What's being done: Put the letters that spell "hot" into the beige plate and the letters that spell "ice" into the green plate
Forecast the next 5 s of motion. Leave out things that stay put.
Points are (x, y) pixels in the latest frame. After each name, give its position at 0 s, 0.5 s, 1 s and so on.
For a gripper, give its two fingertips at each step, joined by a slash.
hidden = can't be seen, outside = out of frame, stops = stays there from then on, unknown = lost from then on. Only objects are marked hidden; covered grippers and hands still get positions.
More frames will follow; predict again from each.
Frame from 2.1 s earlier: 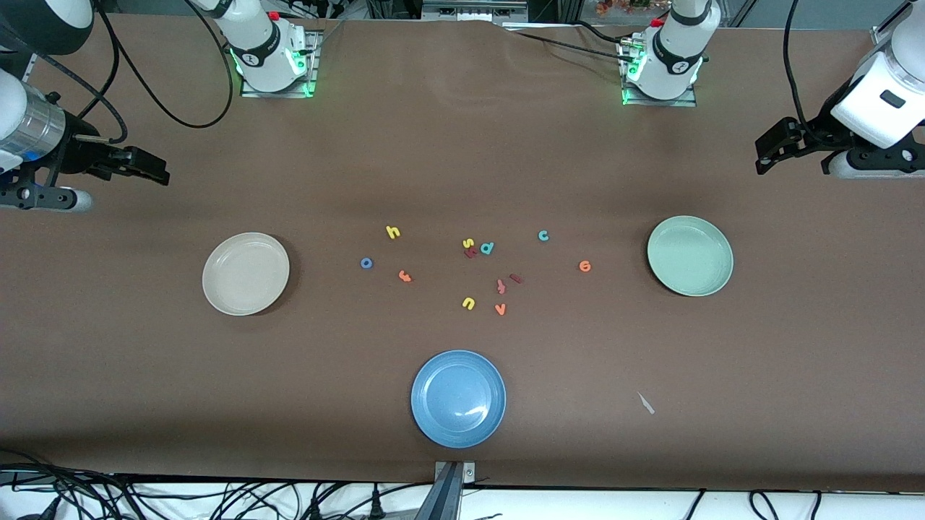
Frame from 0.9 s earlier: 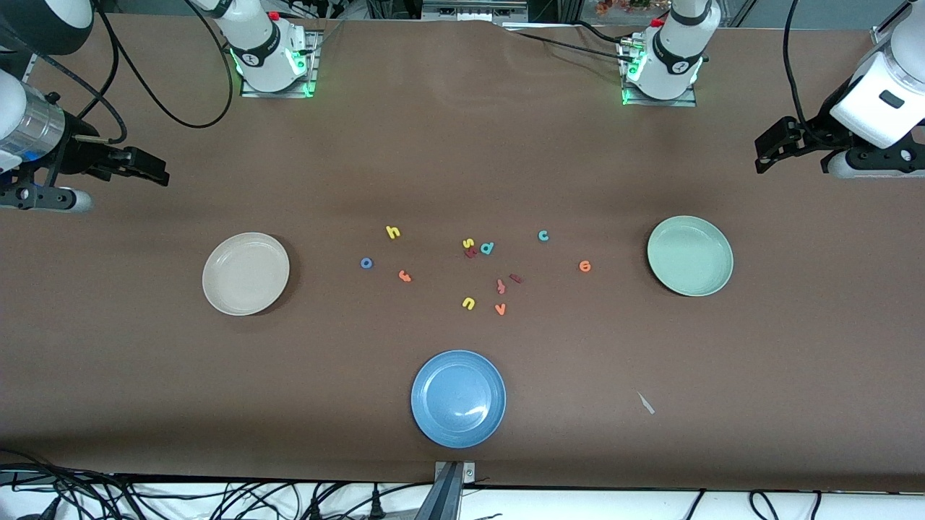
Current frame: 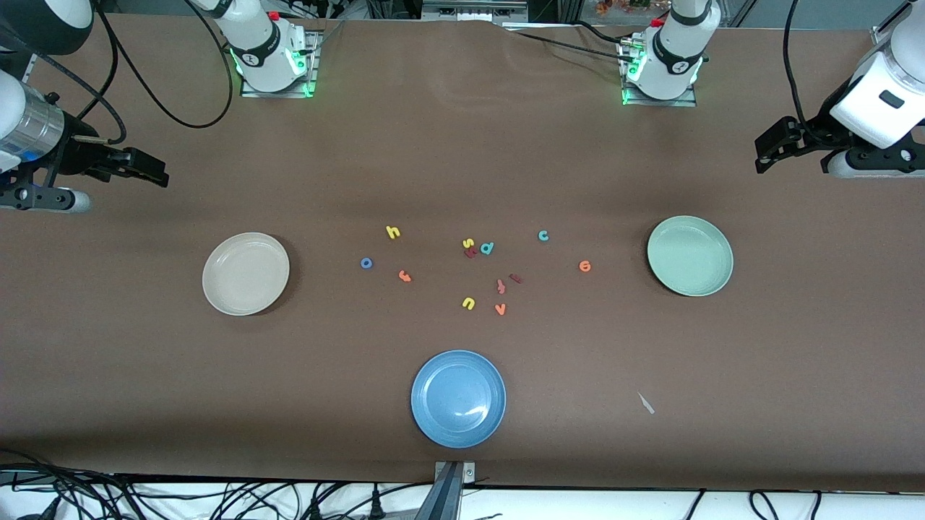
robot's left gripper: (759, 167)/(819, 167) (763, 167)/(822, 166) (765, 166)/(824, 165) (761, 173)/(820, 172) (756, 169)/(813, 168) (681, 187)/(732, 193) (610, 237)/(653, 246) (583, 253)/(613, 261) (582, 256)/(604, 261) (575, 257)/(597, 263) (570, 257)/(591, 263)
robot's right gripper: (115, 178)/(167, 183) (114, 179)/(167, 184) (115, 182)/(167, 186) (149, 203)/(197, 206) (237, 225)/(281, 230) (308, 243)/(346, 250) (340, 255)/(375, 262) (346, 261)/(379, 267) (355, 261)/(376, 265) (362, 262)/(372, 264) (337, 263)/(349, 264)

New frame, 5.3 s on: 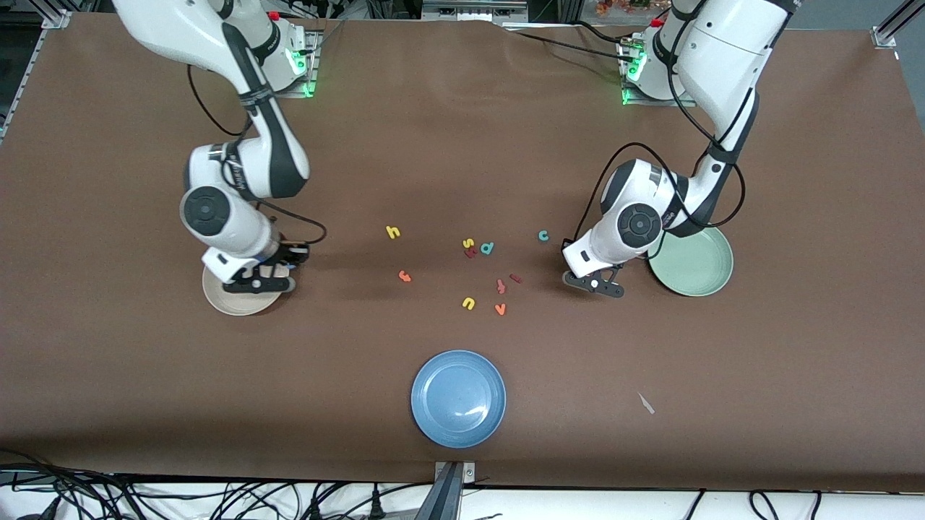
robot's left gripper: (572, 257)/(590, 263) (575, 258)/(588, 262) (600, 246)/(609, 248) (659, 240)/(669, 242) (687, 244)/(697, 247) (684, 244)/(695, 248) (661, 242)/(689, 252) (588, 231)/(628, 232) (533, 221)/(571, 220) (533, 227)/(555, 226) (537, 231)/(556, 231)
robot's right gripper: (284, 263)/(296, 262) (249, 263)/(262, 261) (292, 256)/(327, 248) (348, 233)/(384, 221) (366, 239)/(400, 226) (379, 241)/(403, 231) (389, 238)/(399, 234) (352, 255)/(362, 251) (269, 267)/(280, 263) (243, 270)/(265, 260) (304, 268)/(341, 252)

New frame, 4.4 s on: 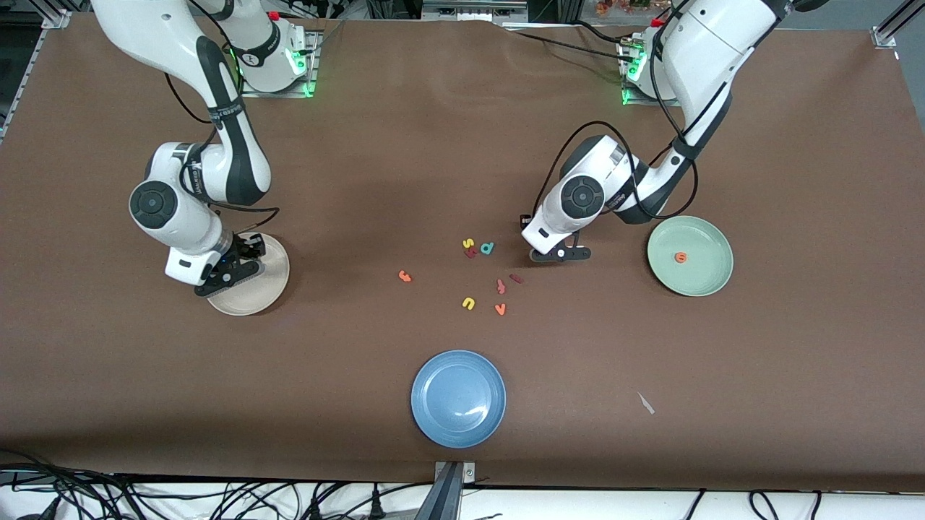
orange letter t: (405, 276) (405, 276) (405, 276) hidden hidden hidden hidden hidden hidden (237, 286) hidden
robot's left gripper: (532, 226)/(556, 225) (537, 231)/(556, 230) (540, 234)/(550, 234) (568, 235)/(575, 235) (645, 234)/(654, 235) (672, 235)/(686, 237) (638, 233)/(678, 241) (567, 244)/(605, 254) (551, 254)/(579, 262) stops
robot's right gripper: (240, 270)/(258, 262) (295, 268)/(332, 253) (351, 272)/(385, 254) (385, 279)/(419, 263) (389, 281)/(418, 267) (402, 280)/(413, 275) (402, 278)/(409, 274) (324, 288)/(332, 284) (239, 282)/(246, 278) (231, 289)/(263, 280) (242, 280)/(283, 278)

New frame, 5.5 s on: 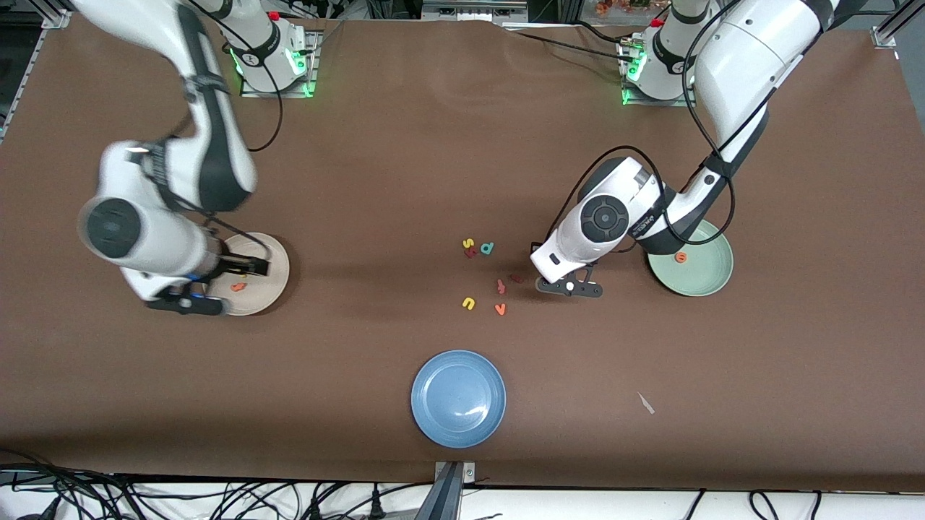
robot's left gripper: (546, 259)/(564, 262) (546, 259)/(563, 261) (533, 260)/(551, 260) (519, 267)/(535, 263) (518, 265)/(530, 257) (518, 269)/(530, 260) (514, 274)/(526, 265) (513, 277)/(524, 269) stops
robot's right gripper: (220, 266)/(264, 272) (133, 220)/(183, 220) (120, 173)/(173, 166) stops

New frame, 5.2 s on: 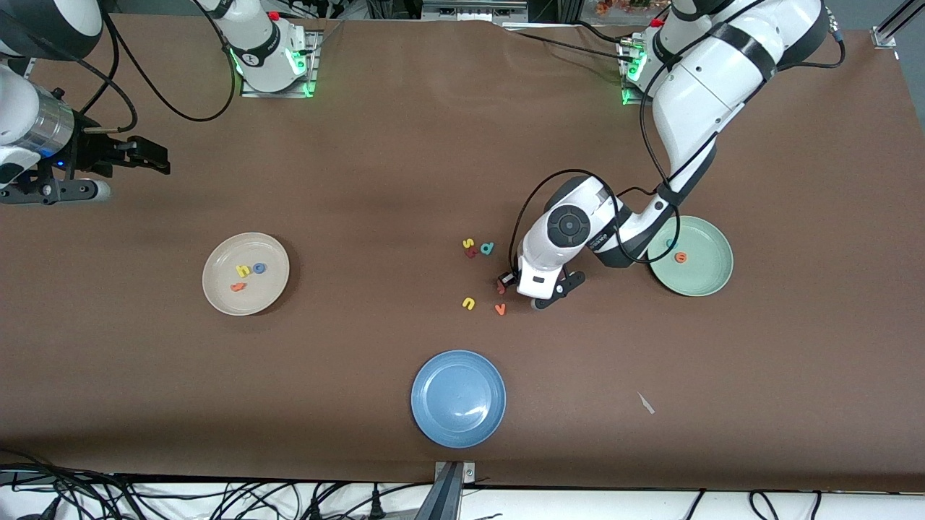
robot's left gripper: (512, 278)/(520, 273) (510, 277)/(518, 271) (503, 270)/(510, 265) (507, 267)/(509, 266) (547, 265)/(549, 263) (620, 261)/(623, 260) (680, 253)/(683, 252) (661, 254)/(688, 248) (669, 227)/(718, 218) (707, 191)/(765, 192) (744, 197)/(802, 198)

